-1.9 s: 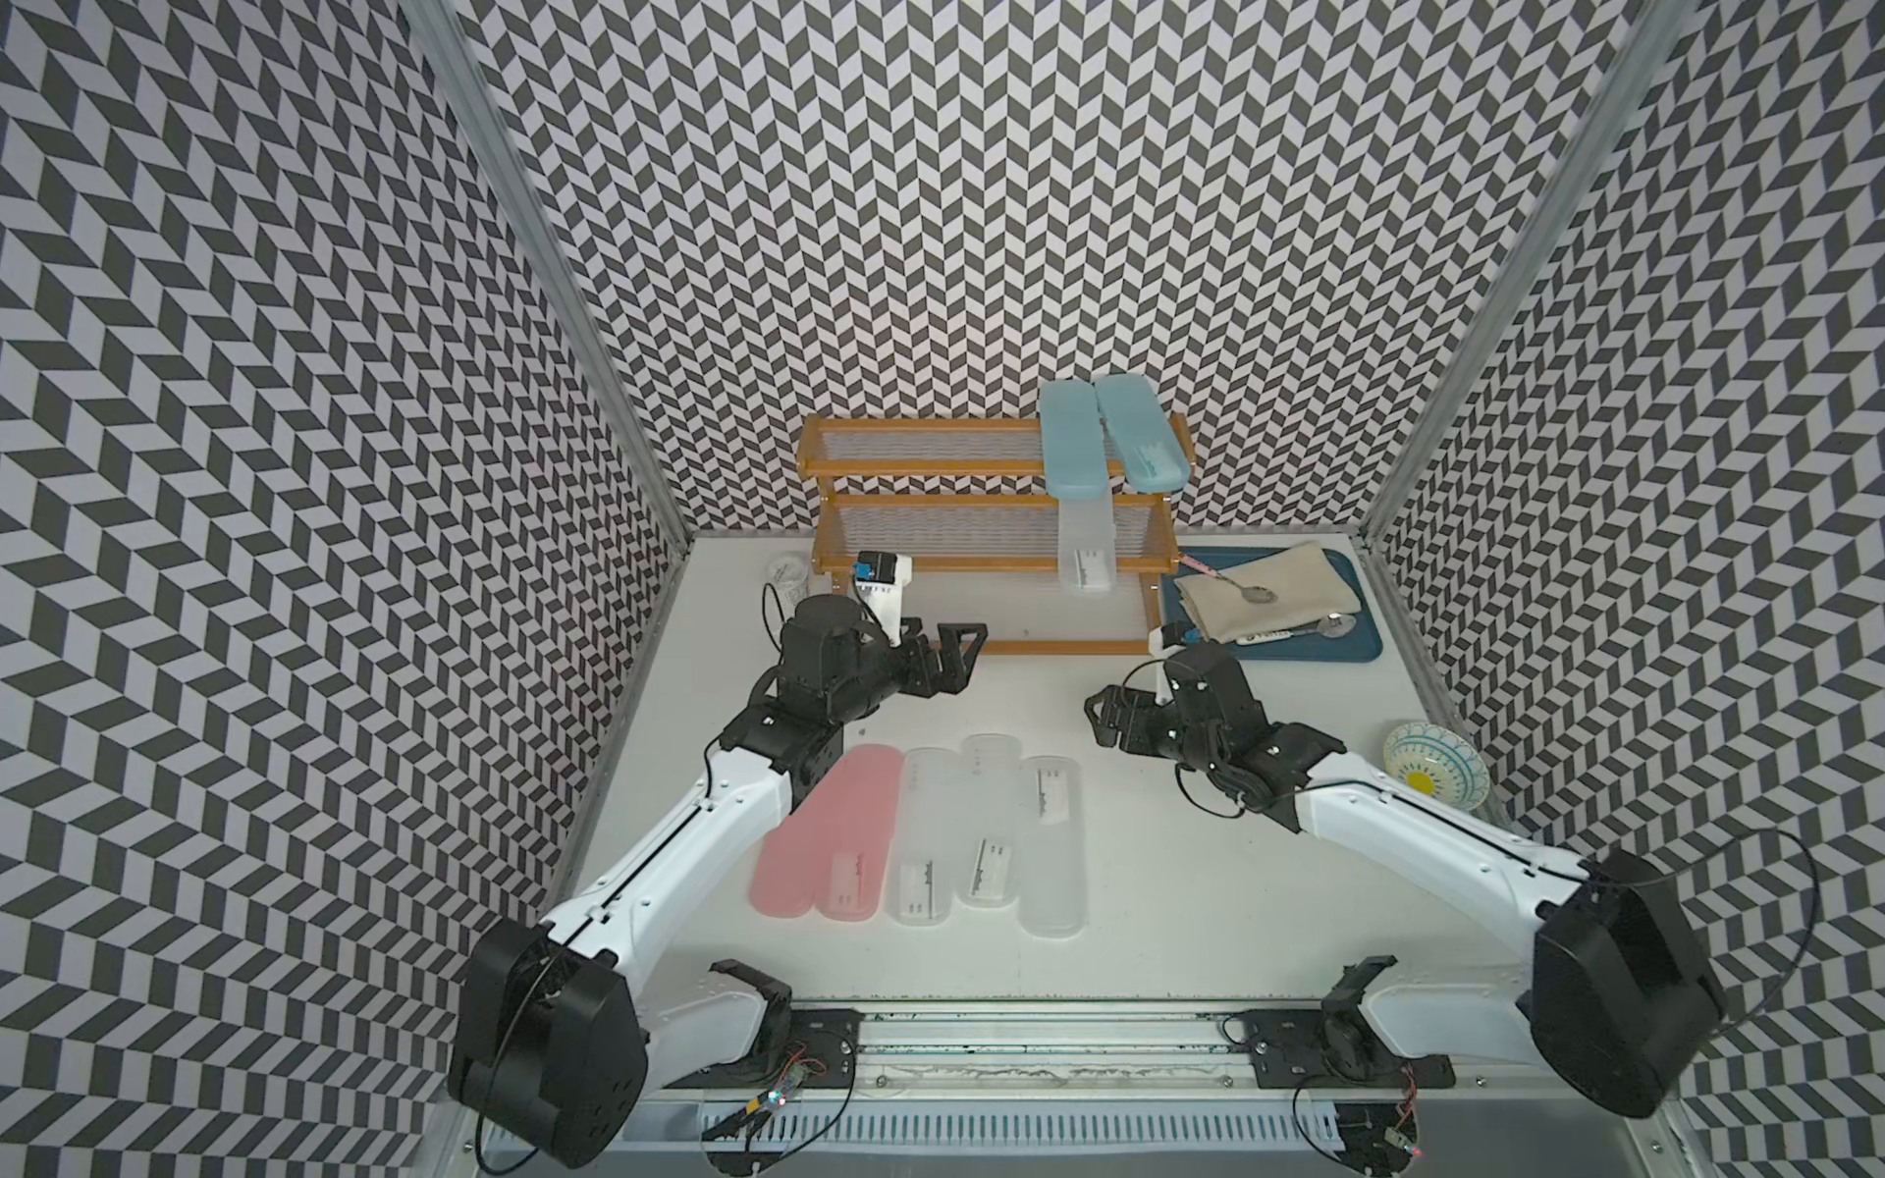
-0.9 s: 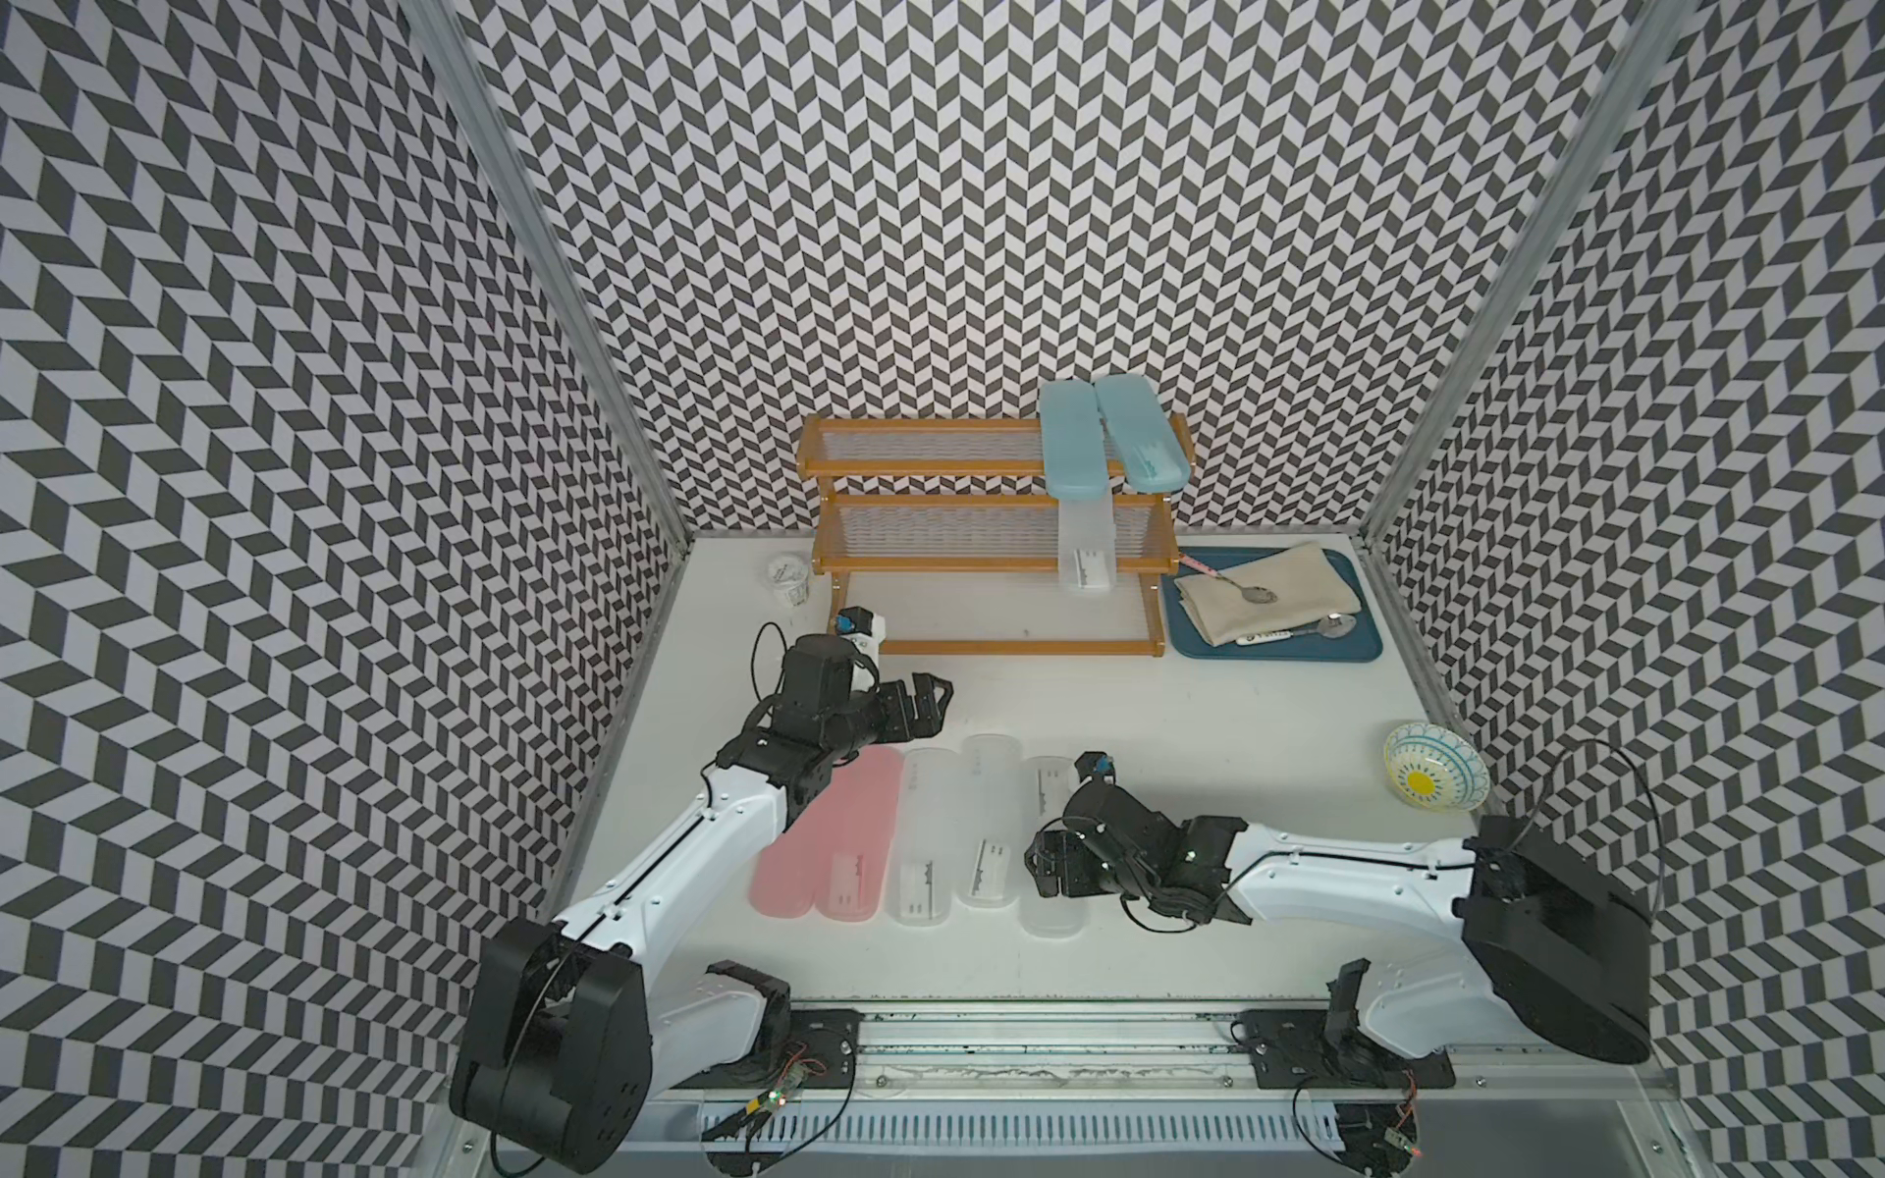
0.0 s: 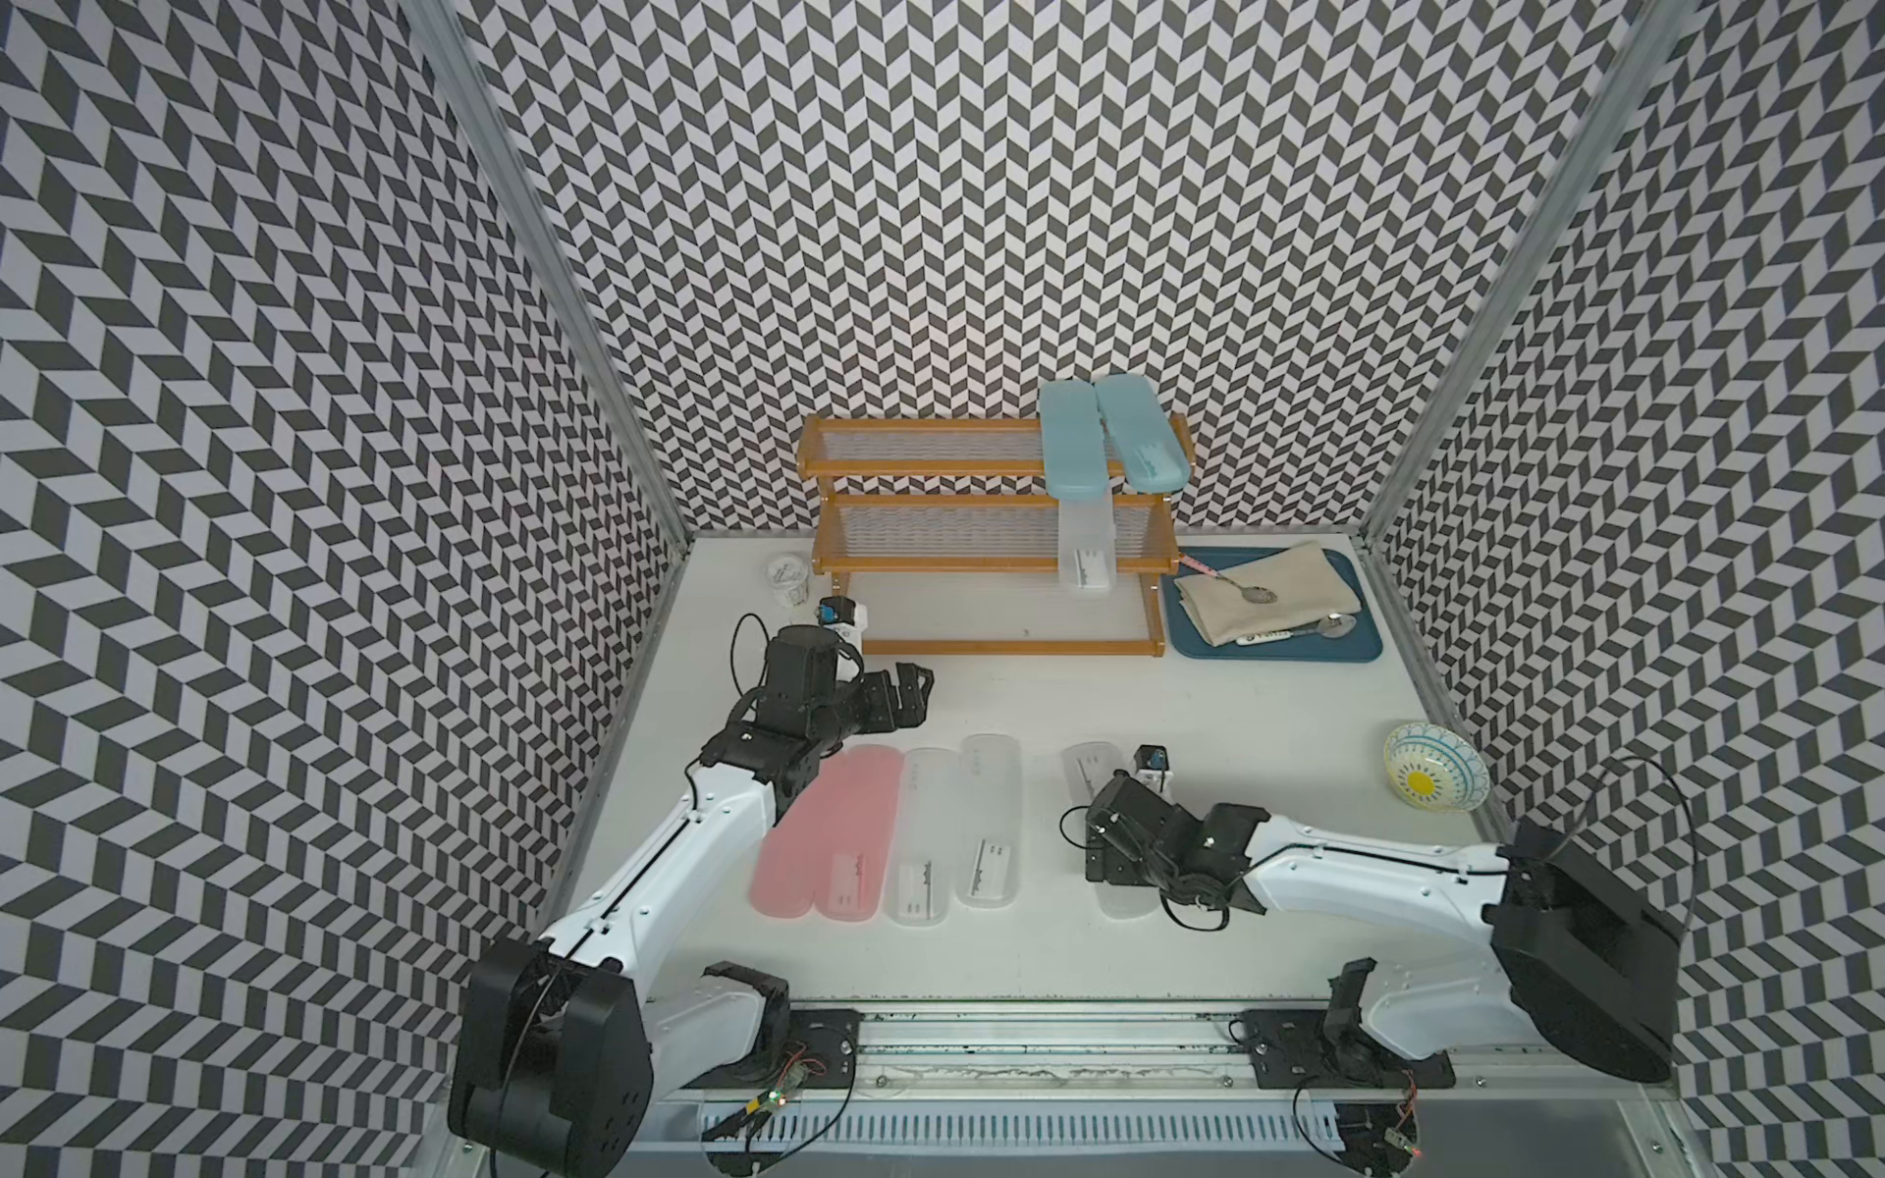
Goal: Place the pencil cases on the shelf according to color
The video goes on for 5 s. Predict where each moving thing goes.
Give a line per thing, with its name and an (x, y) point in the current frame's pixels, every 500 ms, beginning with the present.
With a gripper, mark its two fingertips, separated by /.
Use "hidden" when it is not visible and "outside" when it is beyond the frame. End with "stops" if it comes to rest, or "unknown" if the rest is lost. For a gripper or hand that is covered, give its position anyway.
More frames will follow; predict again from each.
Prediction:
robot's left gripper: (866, 682)/(932, 677) (866, 680)/(932, 675) (868, 681)/(934, 675) (867, 676)/(932, 671) (868, 676)/(933, 671) (861, 672)/(926, 666) (861, 629)/(925, 623) (859, 600)/(926, 597) stops
robot's right gripper: (1089, 845)/(1161, 846) (1088, 848)/(1163, 845) (1059, 832)/(1131, 826) (1087, 905)/(1161, 892) (1081, 910)/(1153, 898) (1085, 908)/(1141, 898) (1079, 911)/(1141, 901) (1067, 866)/(1145, 868) (1058, 846)/(1135, 848) (1098, 876)/(1176, 877) (1085, 867)/(1161, 864)

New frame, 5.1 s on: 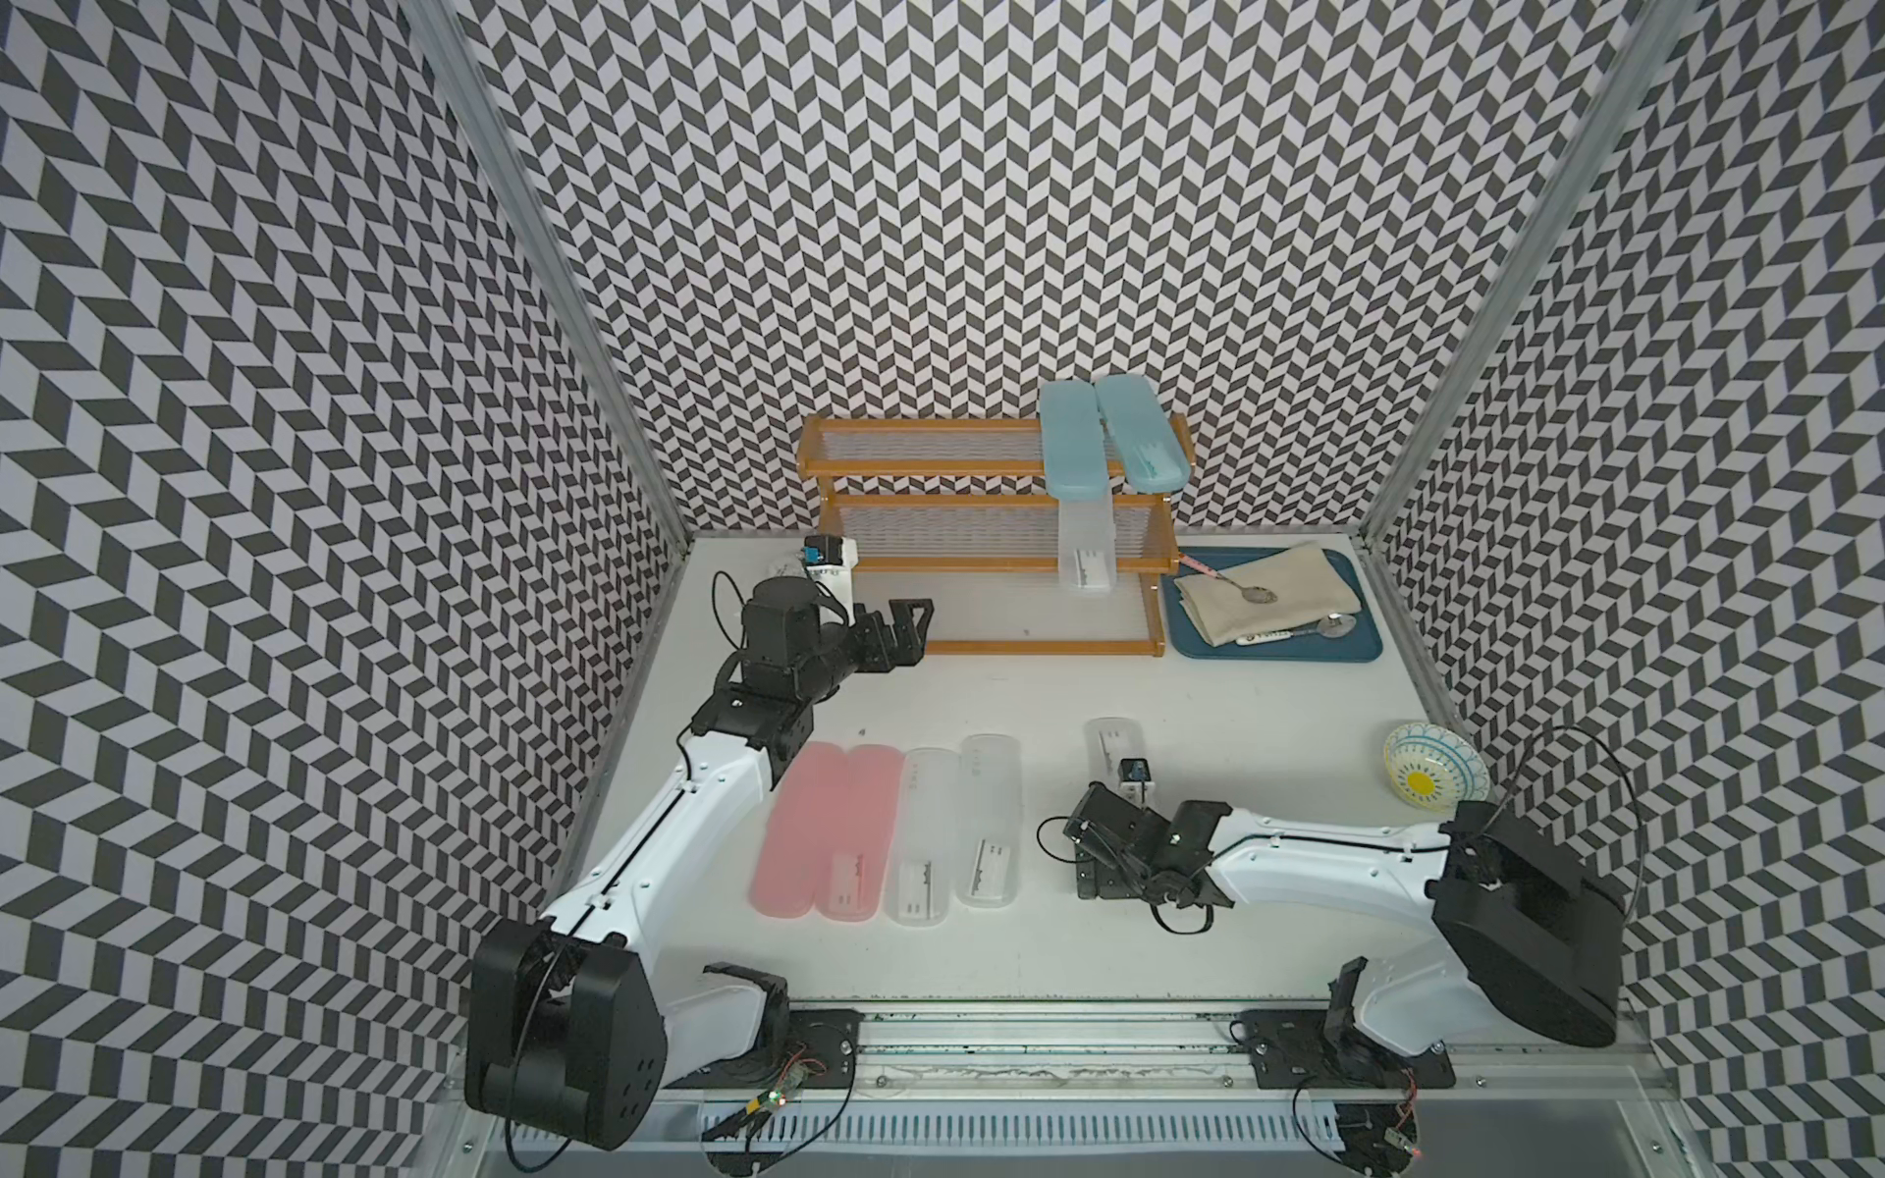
clear pencil case: (1122, 804) (1122, 801) (1066, 721) (1009, 642) (992, 595) (1001, 572) (1010, 548) (1012, 537) stops
robot's left gripper: (867, 608)/(932, 605) (868, 608)/(933, 606) (851, 569)/(921, 570) (837, 588)/(904, 580) (851, 589)/(914, 581) (851, 587)/(914, 579) (849, 586)/(912, 579) (843, 581)/(907, 575) (839, 576)/(904, 572) (840, 576)/(905, 571) (853, 587)/(917, 583)
robot's right gripper: (1086, 866)/(1163, 863) (1102, 858)/(1158, 857) (1068, 837)/(1126, 832) (981, 724)/(1040, 719) (977, 613)/(1031, 613) (986, 578)/(1039, 578) (987, 570)/(1047, 571) (980, 565)/(1043, 567) (1001, 583)/(1057, 583) (990, 607)/(1033, 605) (1002, 676)/(1058, 674)

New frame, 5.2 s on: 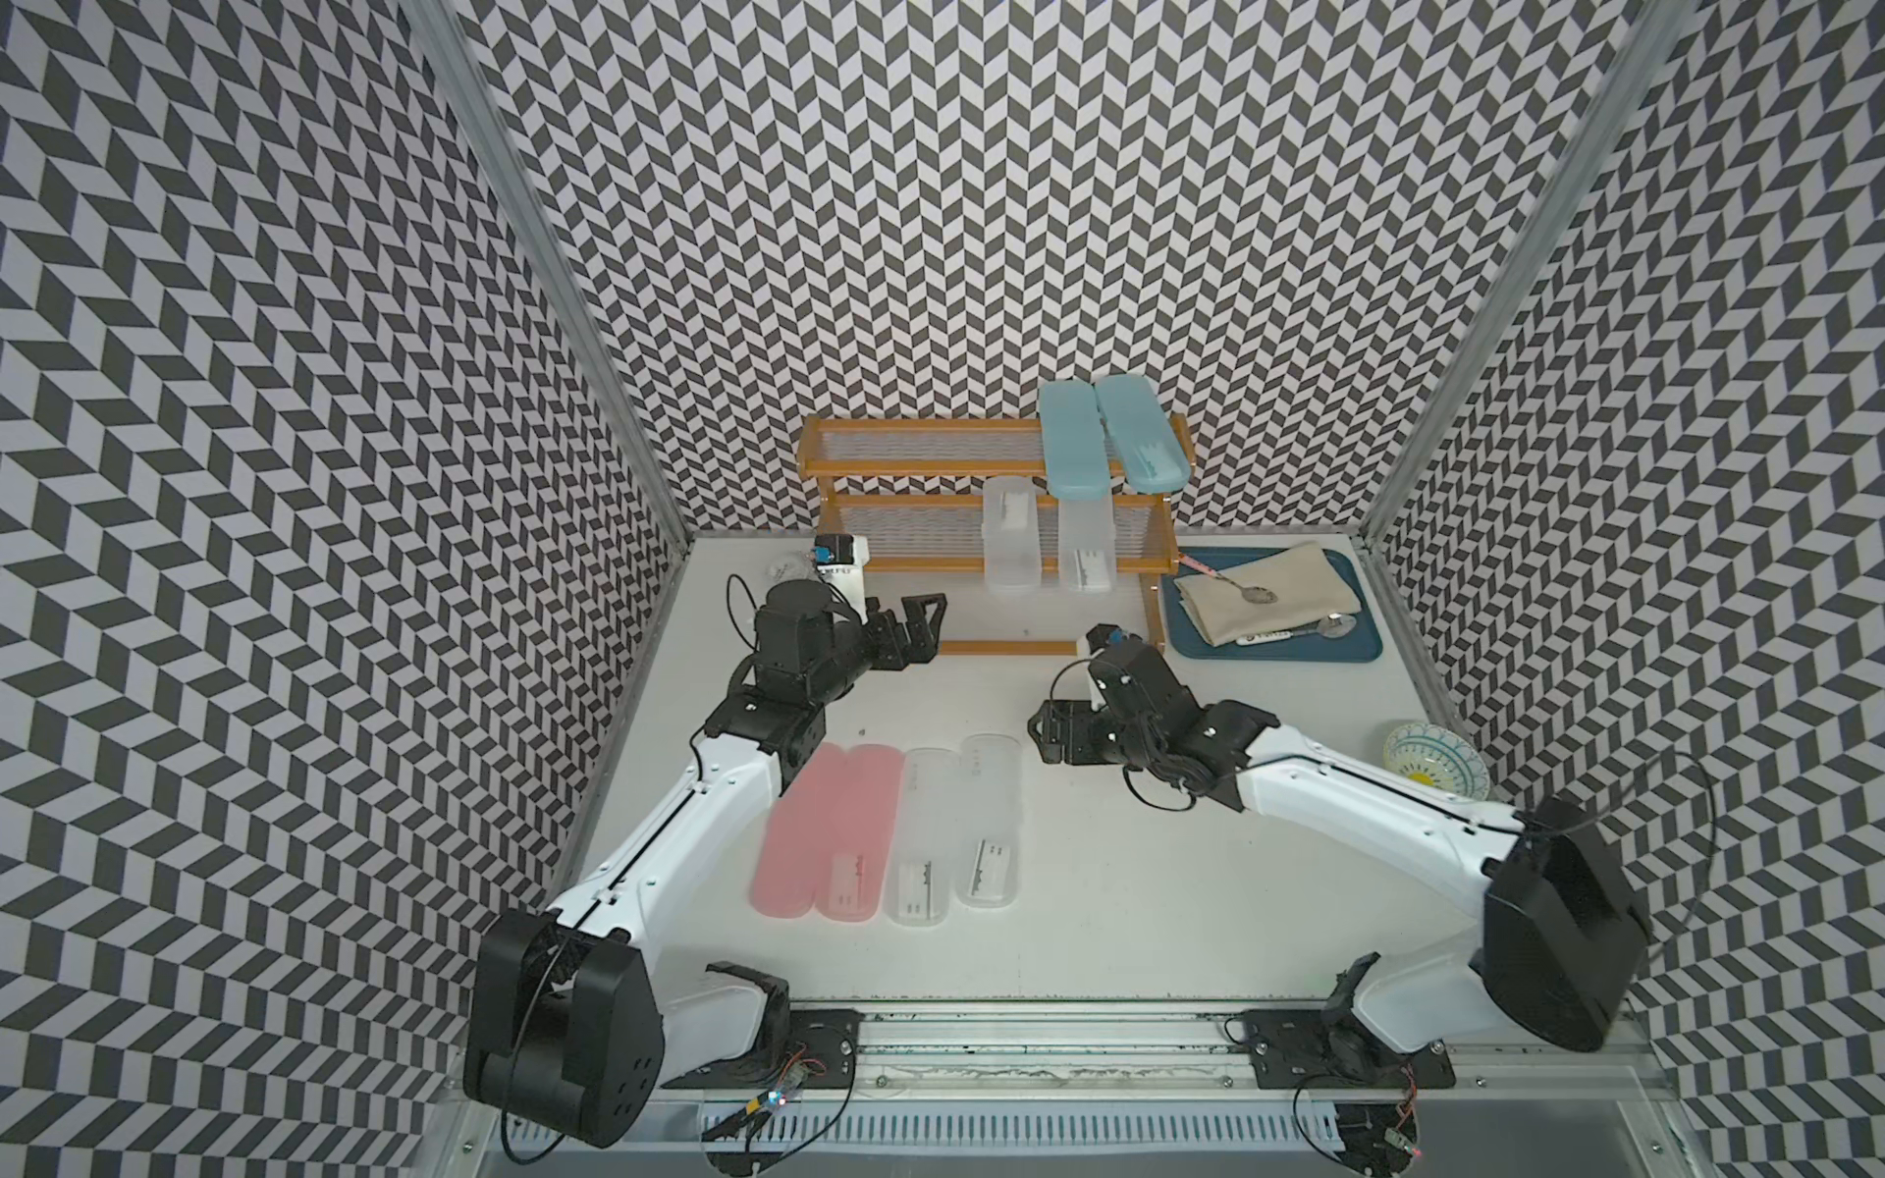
clear pencil case: (990, 822) (990, 822) (990, 822) (990, 822) (993, 822) (1032, 817) (1040, 816) (1040, 816) (1045, 807) (1017, 720) (942, 613)
robot's left gripper: (876, 601)/(941, 598) (892, 704)/(956, 692) (878, 760)/(944, 737) (843, 748)/(910, 718) (826, 692)/(892, 664) (819, 686)/(884, 661) (823, 681)/(884, 655) (825, 682)/(885, 657) (818, 671)/(880, 646) (790, 624)/(859, 604) (798, 623)/(866, 606)
robot's right gripper: (1029, 726)/(1087, 724) (1063, 843)/(1122, 837) (1033, 867)/(1092, 861) (968, 866)/(1034, 858) (960, 862)/(1033, 851) (1038, 869)/(1112, 860) (1040, 889)/(1112, 874) (1021, 897)/(1091, 875) (1038, 896)/(1094, 881) (1005, 799)/(1065, 790) (913, 675)/(969, 670)

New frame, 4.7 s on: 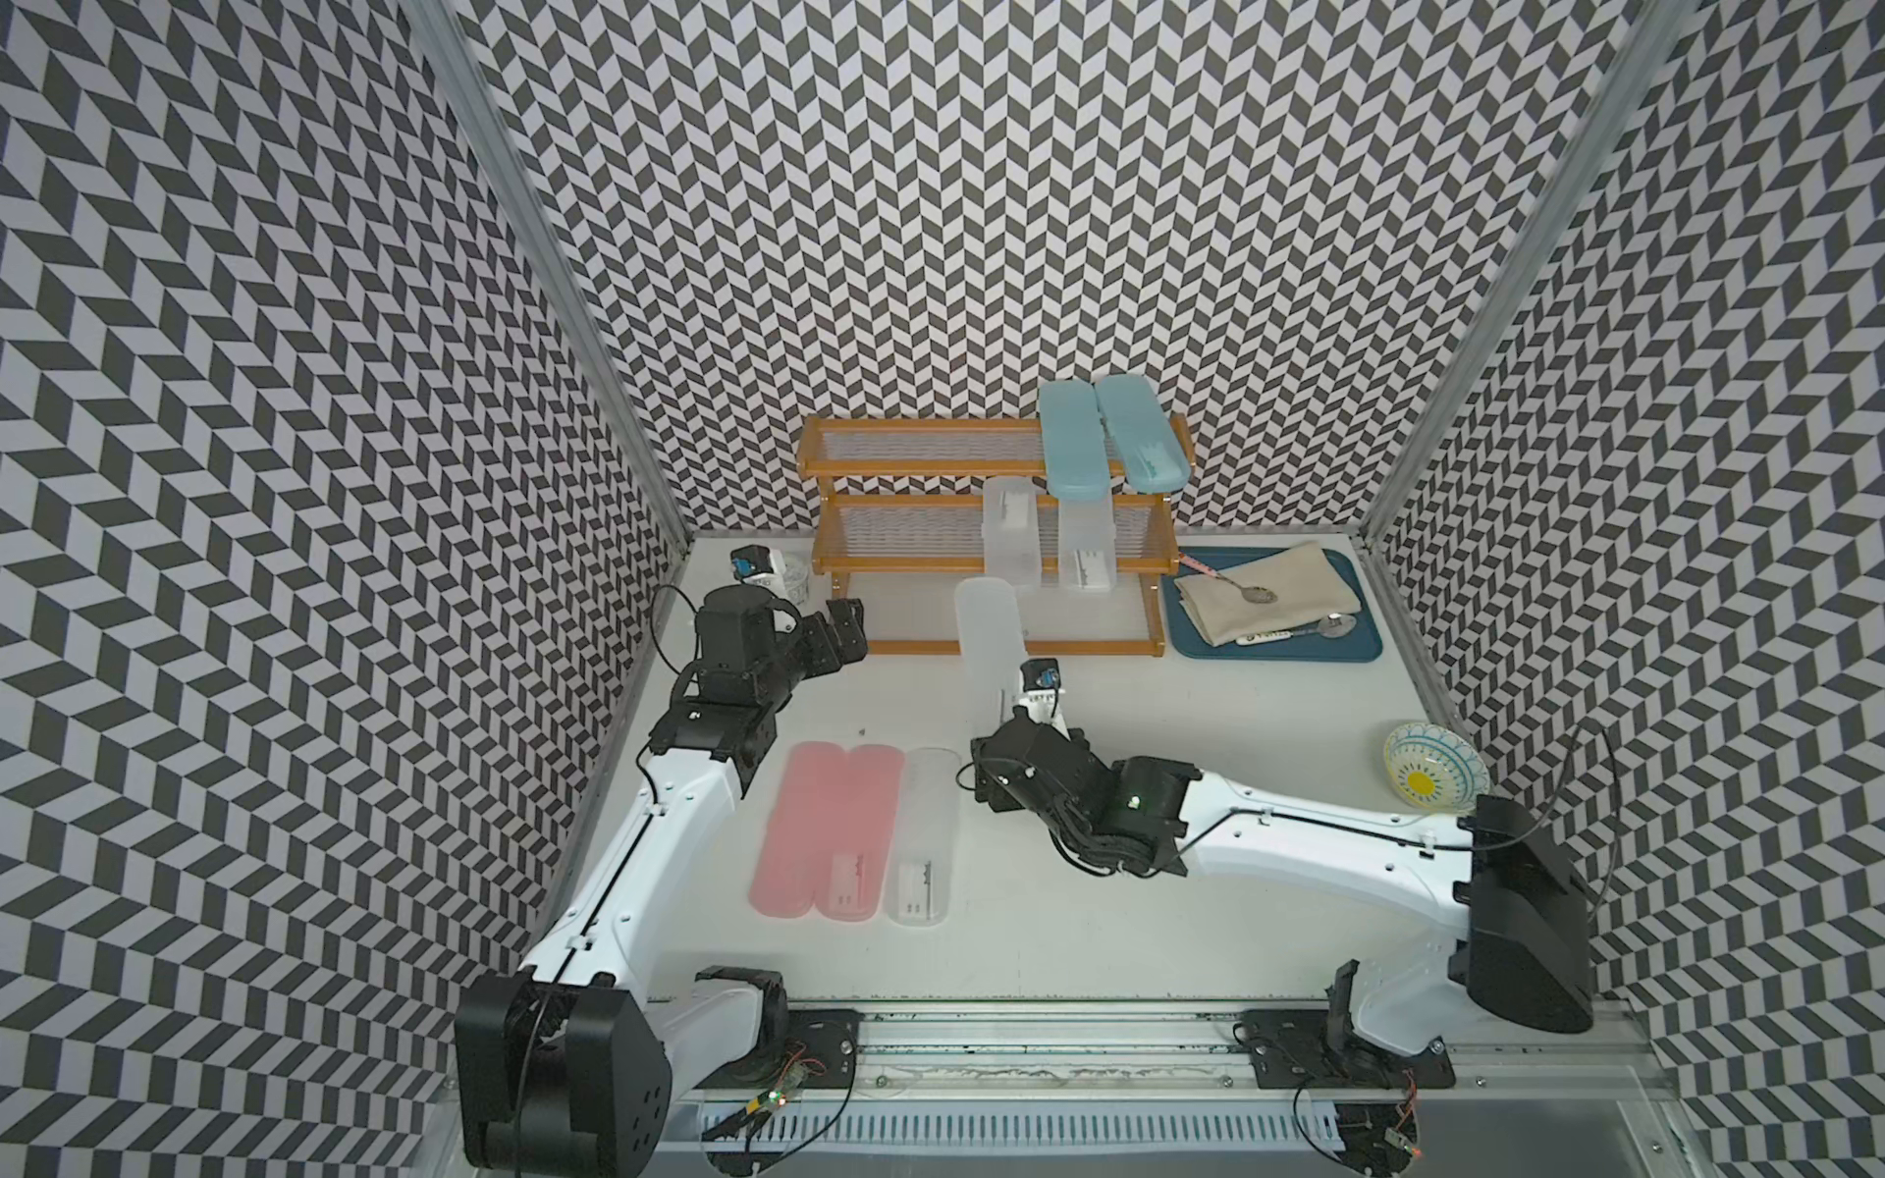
clear pencil case: (995, 666) (920, 583) (930, 541) (943, 532) stops
clear pencil case: (925, 836) (925, 836) (925, 836) (925, 836) (925, 836) (925, 836) (925, 836) (927, 836) (934, 833) (956, 827) (979, 820)
robot's left gripper: (790, 624)/(860, 605) (799, 626)/(865, 608) (805, 628)/(869, 610) (808, 628)/(871, 610) (809, 628)/(873, 610) (812, 631)/(876, 613) (886, 728)/(954, 714) (900, 830)/(970, 812) (911, 836)/(982, 819) (973, 810)/(1045, 801) (898, 773)/(968, 753)
robot's right gripper: (976, 743)/(1034, 736) (904, 644)/(959, 641) (911, 585)/(963, 586) (924, 568)/(979, 572) (912, 565)/(975, 569) (934, 576)/(1002, 579) (1058, 755)/(1125, 750) (1104, 809)/(1172, 804) (1112, 805)/(1183, 800) (1128, 804)/(1201, 801) (1086, 837)/(1148, 831)

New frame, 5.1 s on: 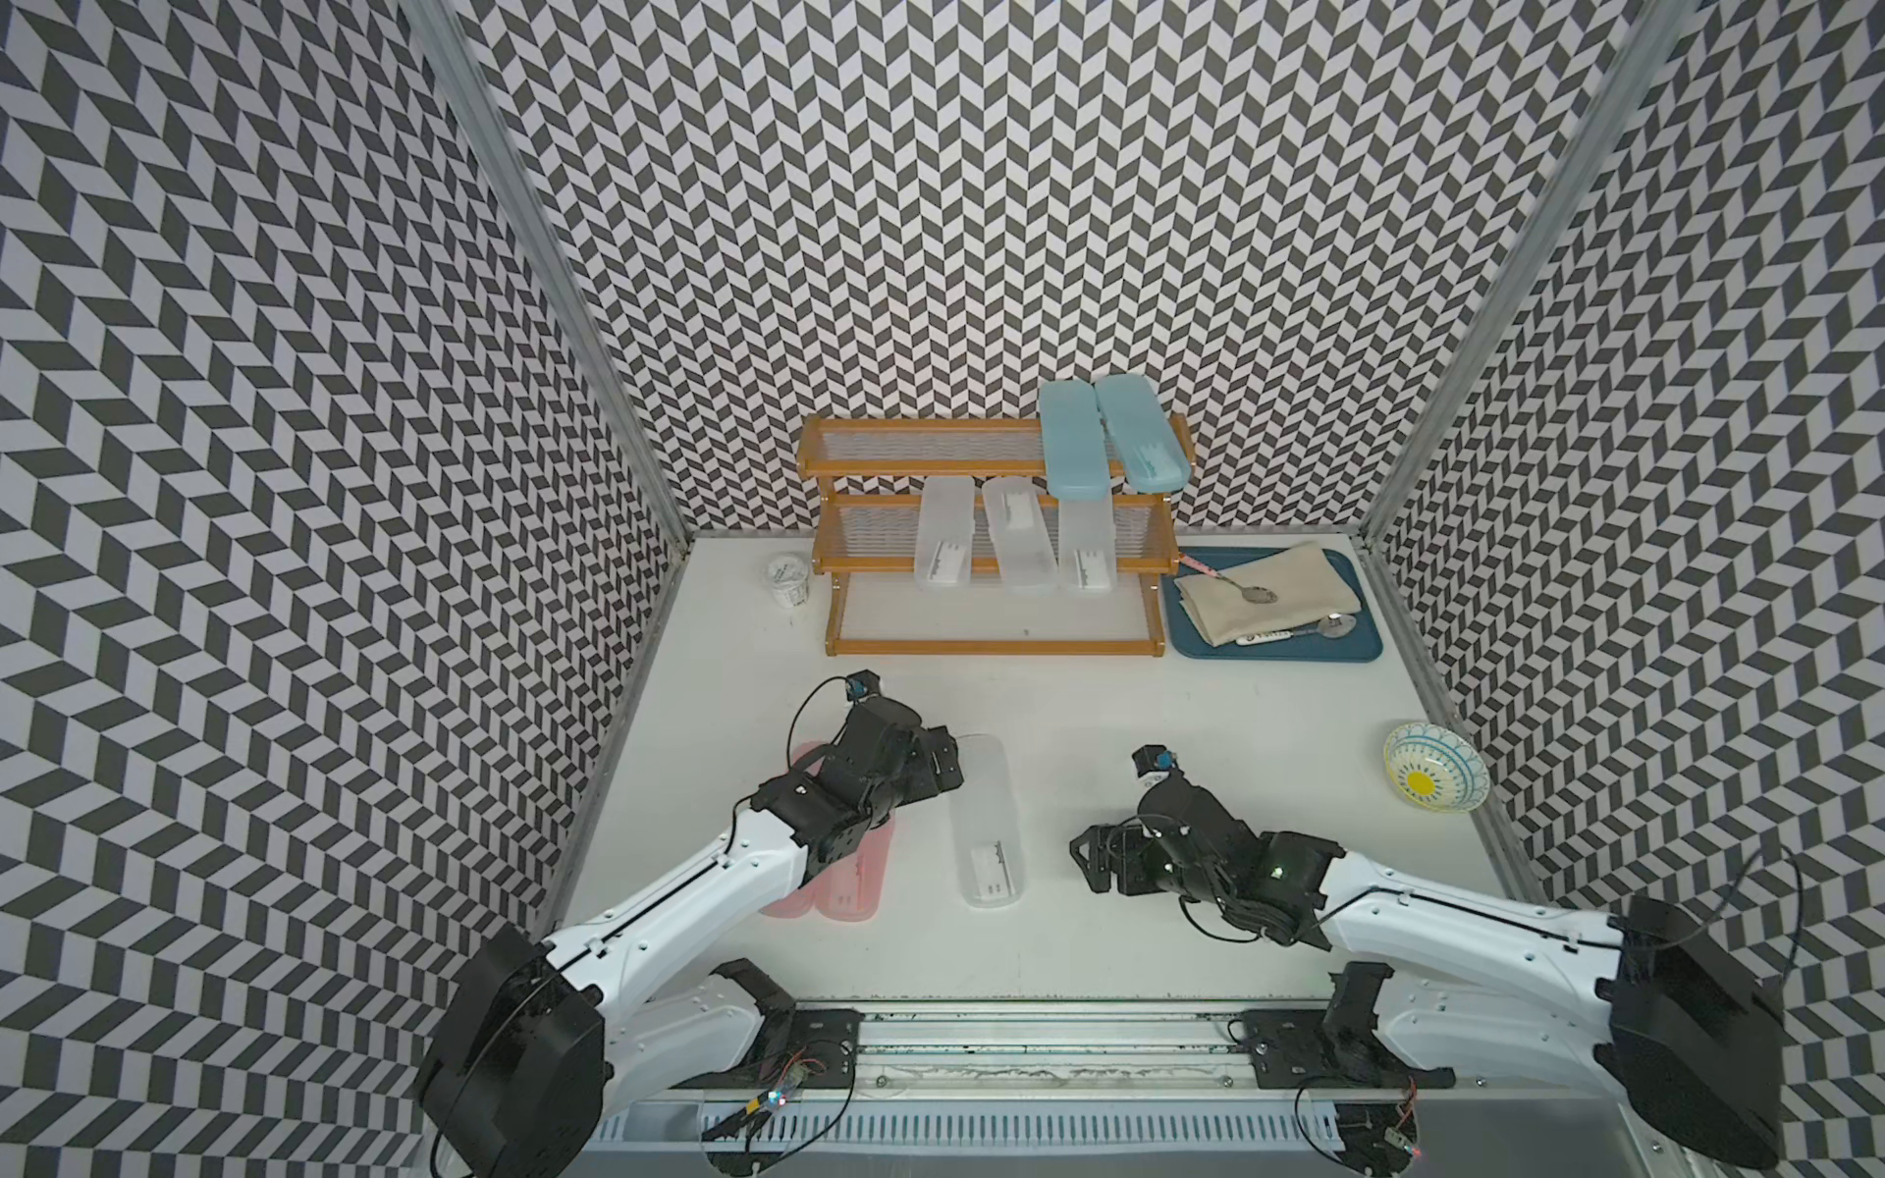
robot's left gripper: (882, 765)/(953, 744) (847, 717)/(917, 695) (924, 811)/(997, 802) (951, 861)/(1026, 852) (972, 865)/(1049, 860) (975, 889)/(1053, 886) (978, 887)/(1051, 884) (951, 890)/(1024, 884) (936, 880)/(1013, 874) stops
robot's right gripper: (1071, 849)/(1133, 841) (1007, 867)/(1072, 857) (1085, 793)/(1151, 798) (1110, 813)/(1177, 814) (1124, 825)/(1191, 824) (1125, 835)/(1192, 833) stops

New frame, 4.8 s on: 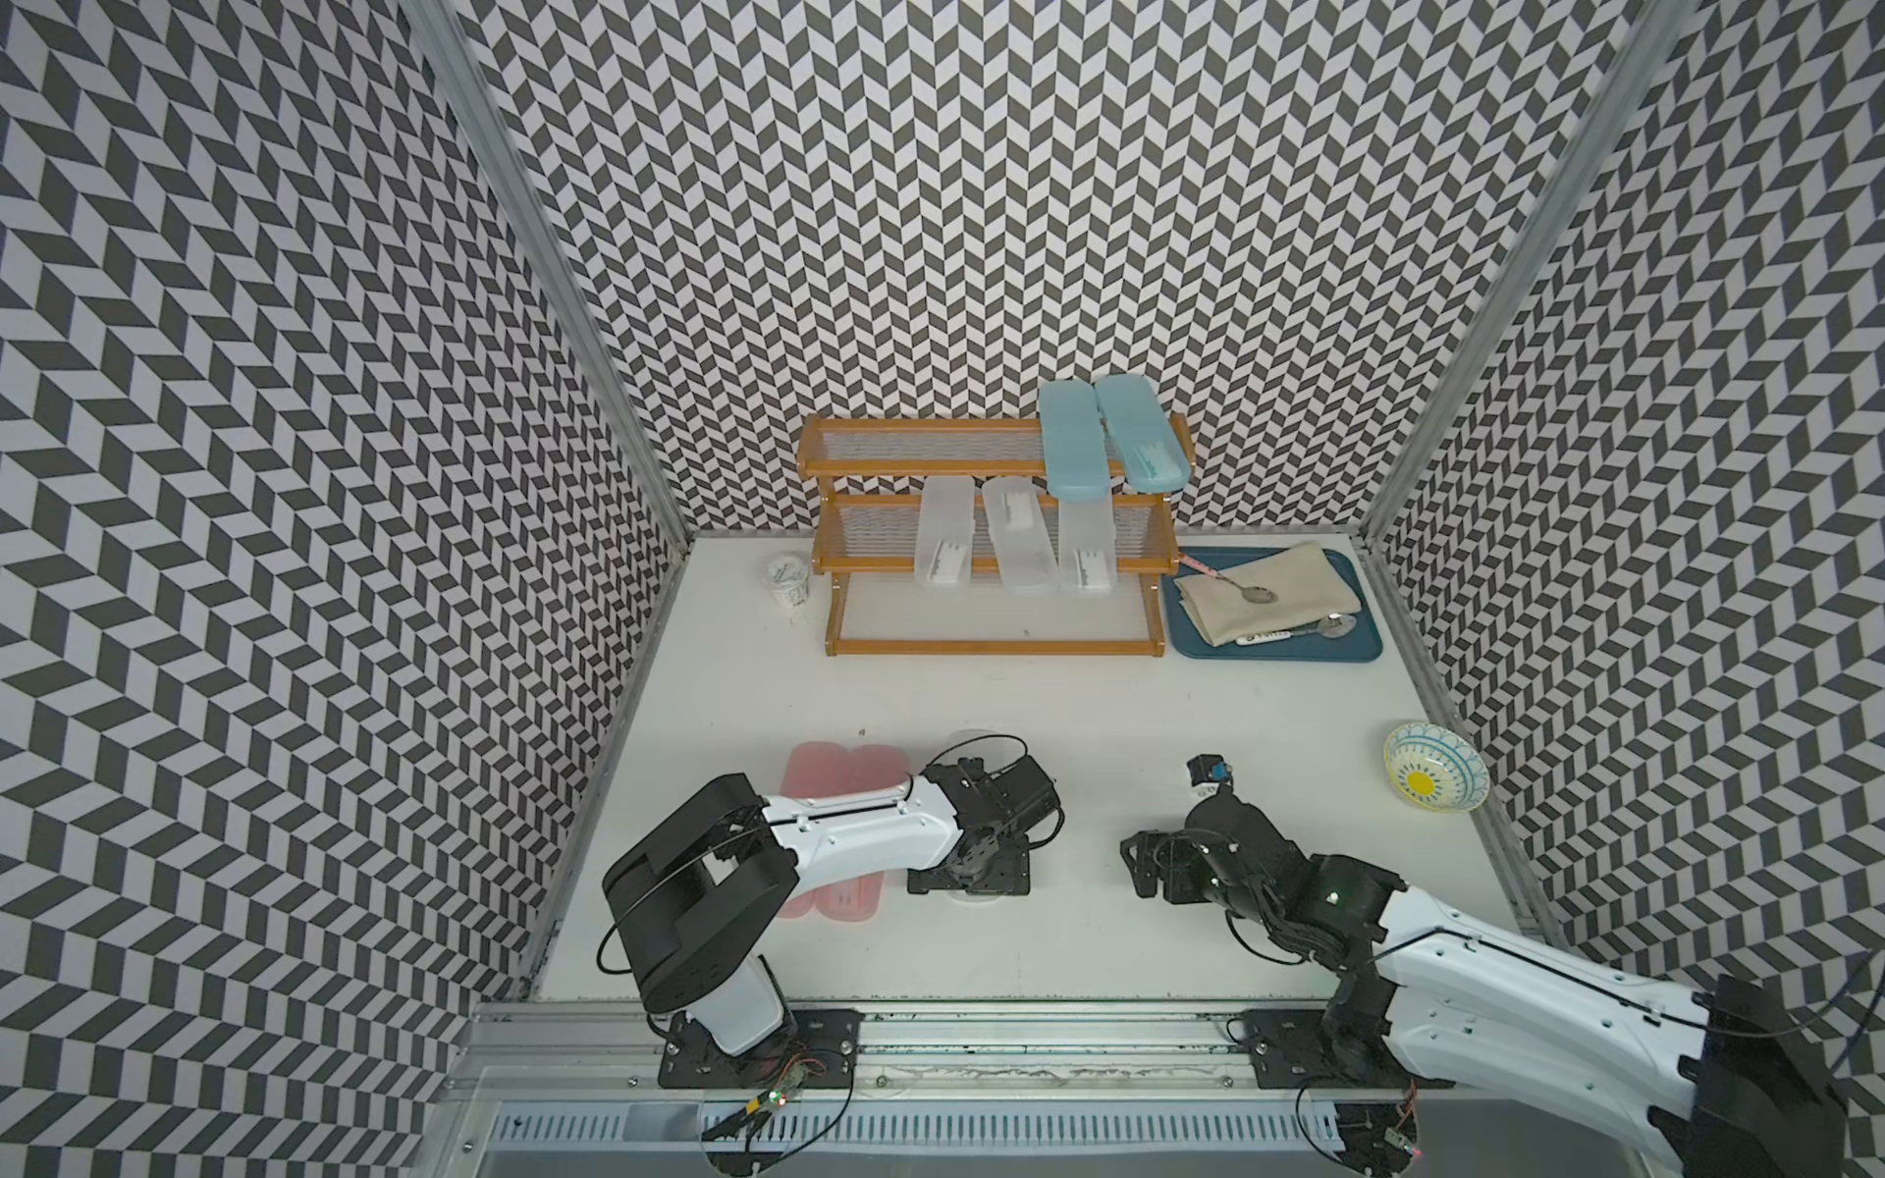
clear pencil case: (975, 816) (970, 808) (938, 691) (893, 611) (873, 556) (870, 537) stops
robot's left gripper: (936, 878)/(1009, 878) (940, 872)/(1000, 872) (905, 767)/(966, 761) (856, 675)/(915, 671) (844, 624)/(900, 619) (840, 595)/(895, 593) (845, 577)/(898, 575) (844, 570)/(903, 569) (840, 572)/(909, 570) (826, 562)/(902, 559) (846, 691)/(924, 676)
robot's right gripper: (1123, 848)/(1189, 843) (1124, 847)/(1190, 843) (1120, 842)/(1186, 838) (1105, 838)/(1171, 832) (1087, 829)/(1152, 820) (1076, 837)/(1140, 827) (1062, 825)/(1124, 814) stops

